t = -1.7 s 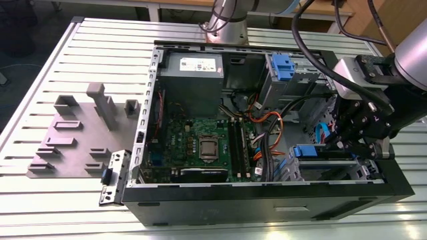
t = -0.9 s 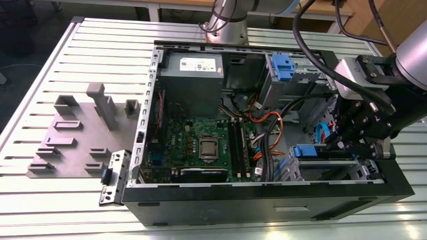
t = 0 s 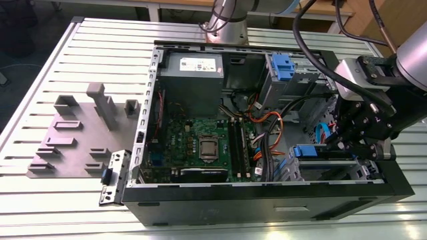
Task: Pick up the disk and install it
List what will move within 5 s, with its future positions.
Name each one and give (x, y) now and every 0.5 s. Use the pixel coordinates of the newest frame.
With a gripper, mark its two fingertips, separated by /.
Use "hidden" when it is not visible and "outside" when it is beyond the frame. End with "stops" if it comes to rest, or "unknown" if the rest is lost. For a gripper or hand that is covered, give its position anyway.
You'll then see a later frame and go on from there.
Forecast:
gripper: (332, 144)/(333, 147) (331, 144)/(332, 147) (331, 144)/(332, 147) (330, 145)/(331, 148) (329, 146)/(330, 149) (329, 146)/(330, 149) (328, 142)/(331, 153) (329, 142)/(332, 152) (333, 138)/(336, 148) (334, 137)/(338, 147) (336, 137)/(340, 147)

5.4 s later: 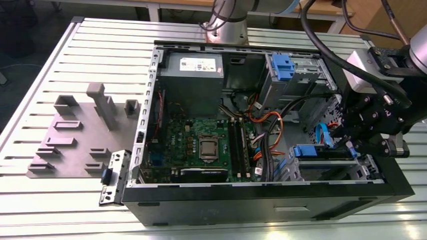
black power connector with coloured wires: (336, 140) (336, 140) (337, 140) (337, 139) (337, 139) (336, 136) (336, 135) (337, 134) (339, 133) stops
gripper: (337, 137)/(341, 147) (337, 137)/(341, 147) (337, 136)/(341, 147) (339, 134)/(343, 145) (337, 132)/(341, 142) (335, 128)/(339, 138) (335, 127)/(339, 137) (336, 126)/(340, 136) (339, 125)/(342, 135) (341, 125)/(345, 135) (342, 124)/(346, 134)

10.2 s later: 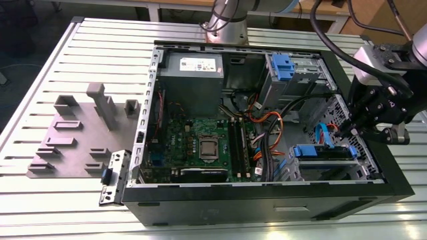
black power connector with coloured wires: (341, 134) (342, 137) (343, 140) (344, 142) (344, 144) (343, 146) stops
gripper: (345, 131)/(346, 134) (346, 134)/(347, 138) (346, 137)/(348, 140) (347, 140)/(349, 143) (349, 143)/(350, 146) (347, 143)/(349, 147) (347, 144)/(348, 147) (347, 144)/(348, 148) (346, 142)/(349, 149) (345, 141)/(349, 152) (343, 141)/(347, 152)

